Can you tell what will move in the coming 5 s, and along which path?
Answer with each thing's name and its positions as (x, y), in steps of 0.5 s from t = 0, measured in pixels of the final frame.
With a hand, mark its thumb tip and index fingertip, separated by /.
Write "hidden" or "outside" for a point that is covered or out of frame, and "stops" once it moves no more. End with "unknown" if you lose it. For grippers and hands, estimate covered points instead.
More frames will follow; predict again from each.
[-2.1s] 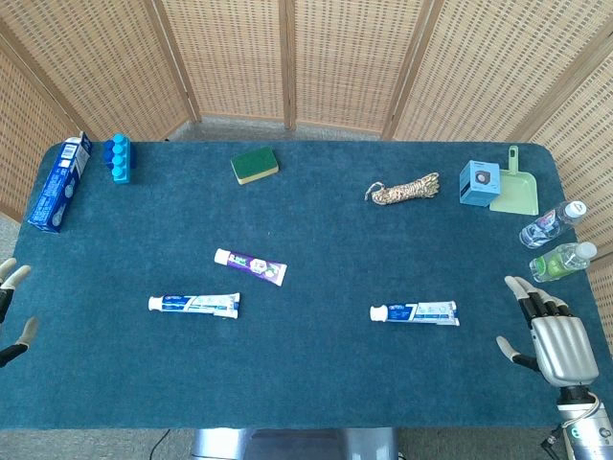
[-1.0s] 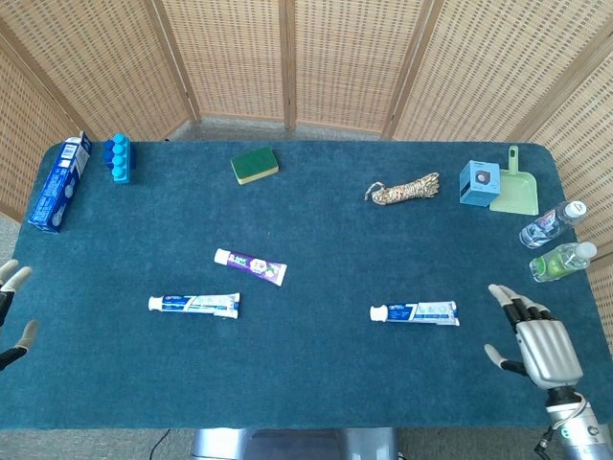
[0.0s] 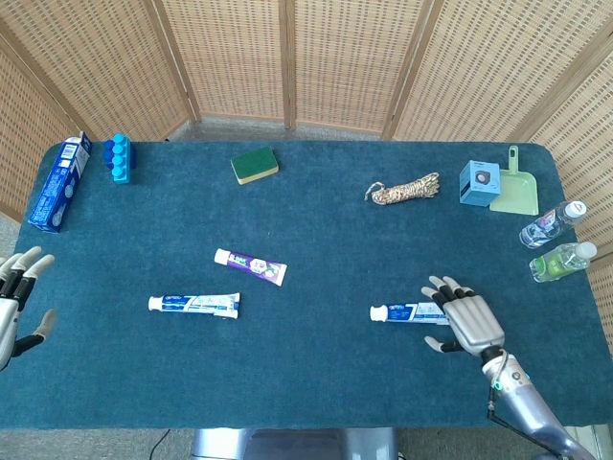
blue and white toothpaste tube: (416, 312) (416, 312) (415, 315) (411, 318) (407, 316) (405, 316) (398, 320) (384, 331) (363, 337) (346, 342) (336, 340)
left robot hand: (52, 311)/(52, 258) (53, 309)/(51, 256) (46, 310)/(42, 255) (37, 311)/(31, 255) (39, 311)/(34, 255) (56, 310)/(56, 257) (87, 309)/(93, 260) (149, 307)/(165, 260) (212, 309)/(233, 266) (252, 314)/(271, 281) (260, 318)/(284, 287)
right robot hand: (427, 338)/(424, 290) (426, 333)/(426, 294) (429, 331)/(428, 301) (427, 330)/(423, 306) (419, 330)/(416, 307) (415, 332)/(415, 309) (407, 338)/(409, 312) (394, 350)/(395, 321) (374, 357)/(374, 327) (356, 362)/(355, 331) (345, 361)/(346, 330)

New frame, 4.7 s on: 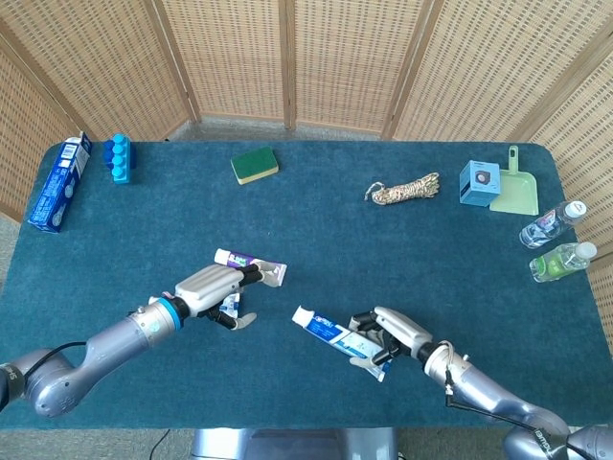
blue and white toothpaste tube: (342, 340) (332, 340) (324, 342) (323, 342) (325, 341) (325, 341) (324, 343) (323, 344) (323, 341) stops
left robot hand: (254, 315)/(278, 285) (264, 320)/(288, 289) (273, 325)/(297, 294) (275, 327)/(298, 301) (272, 327)/(294, 305) (271, 325)/(293, 307) (273, 325)/(293, 309) (274, 326)/(291, 312) (273, 325)/(289, 312) (271, 323)/(286, 312) (270, 324)/(282, 317)
right robot hand: (351, 360)/(351, 330) (341, 361)/(342, 330) (334, 364)/(335, 332) (333, 363)/(334, 332) (334, 362)/(335, 331) (335, 363)/(336, 332) (334, 365)/(334, 333) (333, 365)/(333, 333) (334, 363)/(334, 332) (335, 360)/(336, 331) (339, 352)/(341, 327)

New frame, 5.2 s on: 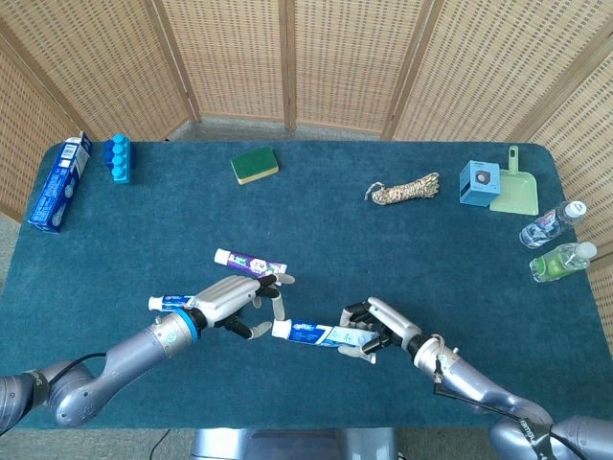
blue and white toothpaste tube: (325, 336) (332, 324) (336, 321) (333, 322) (334, 320) (340, 316) (344, 310) (346, 307) (342, 303) (361, 294) (380, 297)
left robot hand: (269, 325)/(280, 319) (266, 327)/(276, 322) (260, 317)/(275, 306) (267, 316)/(287, 294) (270, 320)/(293, 297) (266, 324)/(289, 300) (262, 323)/(284, 300) (261, 323)/(281, 300) (263, 324)/(284, 304) (230, 310)/(252, 284) (144, 298)/(160, 262)
right robot hand: (340, 349)/(343, 325) (346, 338)/(353, 316) (350, 335)/(358, 313) (346, 336)/(354, 314) (347, 333)/(355, 311) (352, 329)/(360, 307) (353, 325)/(362, 303) (353, 321)/(363, 300) (351, 317)/(361, 295) (369, 308)/(379, 288) (387, 310)/(397, 292)

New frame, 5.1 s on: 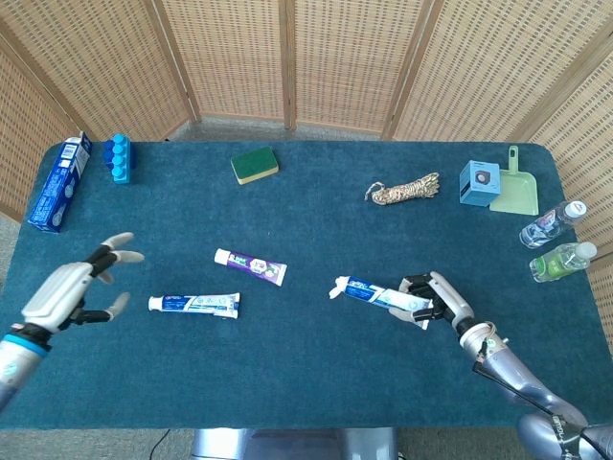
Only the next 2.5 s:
blue and white toothpaste tube: (384, 298) (397, 294) (412, 294) (408, 288) stops
left robot hand: (127, 295)/(142, 258) (95, 292)/(106, 253) (94, 289)/(104, 250) (89, 291)/(100, 251) (75, 299)/(83, 256) (43, 315)/(46, 275)
right robot hand: (391, 310)/(400, 292) (401, 306)/(412, 289) (420, 306)/(424, 290) (431, 296)/(432, 277) (452, 295)/(457, 264) (492, 301)/(495, 269)

